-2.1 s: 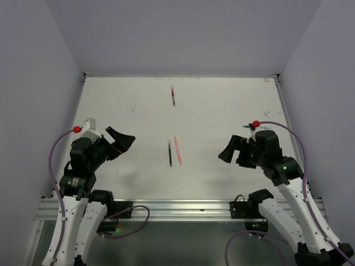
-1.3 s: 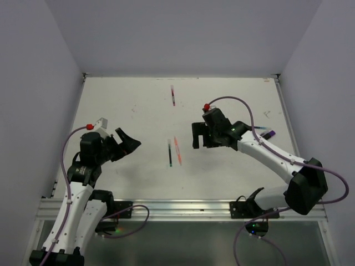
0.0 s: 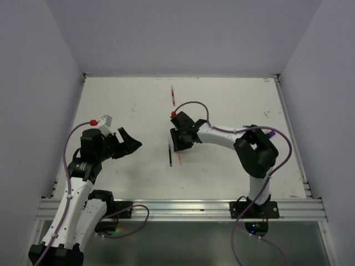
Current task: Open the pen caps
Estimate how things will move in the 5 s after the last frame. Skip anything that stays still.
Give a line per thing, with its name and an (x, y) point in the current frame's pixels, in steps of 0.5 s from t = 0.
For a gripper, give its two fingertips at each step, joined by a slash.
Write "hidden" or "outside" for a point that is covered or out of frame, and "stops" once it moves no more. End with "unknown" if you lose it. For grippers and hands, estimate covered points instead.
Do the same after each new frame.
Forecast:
orange pen: (178, 152) (176, 151) (182, 147) (179, 156) (173, 156) (171, 156) (172, 157) (170, 156) (170, 154) (178, 162) (195, 144)
translucent orange pen cap: hidden hidden (177, 134) (173, 143) (168, 143) (167, 143) (167, 144) (165, 143) (165, 140) (161, 125) hidden
robot's left gripper: (128, 148)/(141, 143) (128, 147)/(140, 142) (140, 144)/(150, 141) (159, 138)/(167, 136) (165, 141)/(171, 139) (170, 139)/(170, 139) (170, 141)/(170, 141) (166, 140)/(166, 140) (167, 136)/(167, 136) (161, 120)/(161, 120) (150, 139)/(150, 139)
robot's right gripper: (175, 150)/(180, 149) (176, 151)/(177, 151) (184, 146)/(184, 146) (179, 157)/(179, 157) (173, 156)/(173, 156) (171, 156)/(172, 155) (169, 157)/(170, 156) (168, 156)/(169, 156) (169, 155)/(169, 155) (177, 167)/(178, 167) (196, 145)/(197, 145)

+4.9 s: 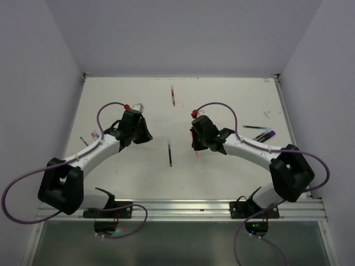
orange pen: (195, 145) (201, 141) (202, 142) (202, 142) (200, 140) stops
robot's left gripper: (151, 138)/(151, 138) (147, 141)/(147, 141) (147, 141)/(147, 141) (146, 146)/(146, 146) (146, 146)/(146, 146) (145, 146)/(145, 146) (143, 144)/(146, 144) (142, 143)/(146, 143) (140, 142)/(146, 142) (138, 133)/(146, 133) (134, 145)/(142, 144)
robot's right gripper: (194, 145)/(194, 145) (200, 140)/(201, 140) (201, 142)/(202, 142) (200, 141)/(202, 141) (198, 139)/(200, 139) (196, 138)/(201, 138) (195, 138)/(201, 138) (194, 137)/(201, 137) (197, 138)/(206, 138) (182, 143)/(190, 141) (170, 157)/(177, 154)

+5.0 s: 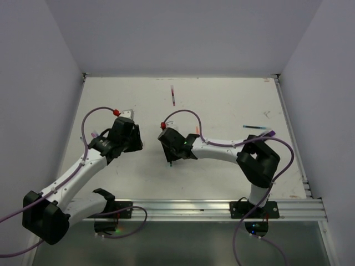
green pen: (170, 154) (170, 154) (171, 153) (171, 155) (167, 157) (165, 160) (165, 165) (170, 170) (192, 152) (204, 140) (206, 142)
clear pen cap: hidden hidden hidden (166, 144) (161, 146) (159, 148) (159, 148) (157, 133) (150, 134) (145, 143) (145, 141)
robot's left gripper: (133, 145)/(142, 144) (128, 145)/(136, 142) (131, 146)/(139, 143) (151, 146)/(158, 142) (157, 147)/(163, 143) (163, 144)/(163, 143) (162, 146)/(162, 146) (158, 120)/(159, 119) (151, 134)/(152, 134) (145, 141)/(146, 141) (145, 140)/(146, 140)
robot's right gripper: (169, 157)/(176, 154) (168, 158)/(173, 156) (170, 156)/(171, 156) (171, 159)/(171, 158) (168, 161)/(168, 161) (166, 163)/(167, 162) (162, 160)/(162, 159) (168, 177)/(168, 177) (195, 143)/(195, 143) (204, 136)/(204, 136) (205, 138)/(205, 138)

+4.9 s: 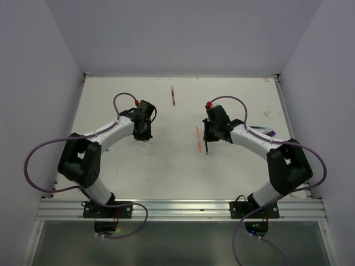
translucent orange pen cap: (144, 144) (144, 144) (144, 144) (144, 144) (144, 144) (144, 144) (144, 144) (148, 144) (152, 144) stops
clear pen cap: (145, 141) (141, 142) (137, 143) (136, 144) (136, 144) (137, 144) (139, 145) stops
robot's left gripper: (146, 140)/(146, 140) (141, 140)/(142, 140) (135, 140)/(136, 140) (135, 142)/(137, 142) (134, 142)/(138, 142) (135, 142)/(139, 142) (138, 143)/(140, 142) (140, 143)/(143, 143) (138, 145)/(145, 144) (138, 142)/(145, 141) (146, 123)/(154, 122)
robot's right gripper: (205, 138)/(205, 138) (203, 137)/(203, 137) (204, 137)/(205, 137) (203, 136)/(204, 136) (203, 137)/(203, 137) (202, 138)/(202, 138) (201, 138)/(202, 138) (201, 138)/(201, 138) (200, 138)/(202, 138) (200, 133)/(206, 133) (192, 127)/(200, 127)

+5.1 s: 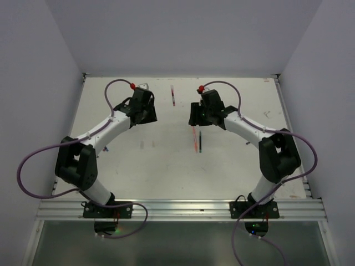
red pen: (173, 96) (173, 96) (173, 96) (173, 97) (177, 108) (179, 125) (180, 146) (181, 149) (182, 154) (184, 159) (196, 152)
clear pen cap: (172, 88) hidden hidden hidden (174, 99) (173, 113) (173, 134) (172, 133) (167, 126) (162, 118) (153, 116)
robot's left gripper: (148, 120)/(155, 118) (140, 125)/(148, 123) (142, 124)/(149, 122) (142, 122)/(149, 120) (147, 128)/(153, 126) (154, 131)/(162, 128) (166, 134)/(173, 131) (175, 133)/(176, 133) (177, 133)/(177, 133) (176, 127)/(176, 127) (144, 122)/(144, 122)
robot's right gripper: (190, 123)/(198, 122) (171, 103)/(179, 102) (169, 99)/(175, 98) (174, 101)/(174, 101) (179, 112)/(179, 112) (180, 143)/(180, 143) (183, 150)/(183, 150) (182, 151)/(182, 151) (175, 151)/(177, 149) (179, 151)/(179, 150) (196, 150)/(197, 149)

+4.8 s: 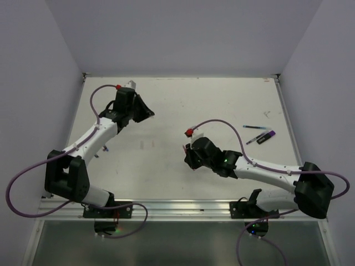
red pen: (189, 158) (208, 142) stops
clear pen cap: (153, 116) hidden (135, 146) hidden (136, 144) stops
blue pen with clear cap: (101, 141) (101, 141) (101, 141) (101, 141) (101, 141) (101, 141) (101, 141) (101, 141) (105, 139) (115, 132) (141, 131)
robot's left gripper: (152, 114)/(153, 114) (134, 142)/(134, 142) (135, 144)/(136, 144) (135, 144)/(139, 143) (127, 141)/(135, 138) (103, 132)/(112, 126) (98, 136)/(105, 131) (99, 138)/(105, 133) (101, 137)/(104, 135) (112, 131)/(112, 131) (145, 118)/(145, 118)
robot's right gripper: (186, 159)/(187, 158) (207, 142)/(208, 141) (208, 142)/(209, 142) (203, 140)/(207, 140) (204, 141)/(210, 140) (205, 133)/(211, 132) (202, 135)/(208, 134) (201, 135)/(207, 134) (201, 135)/(207, 134) (200, 136)/(206, 136) (177, 137)/(184, 136)

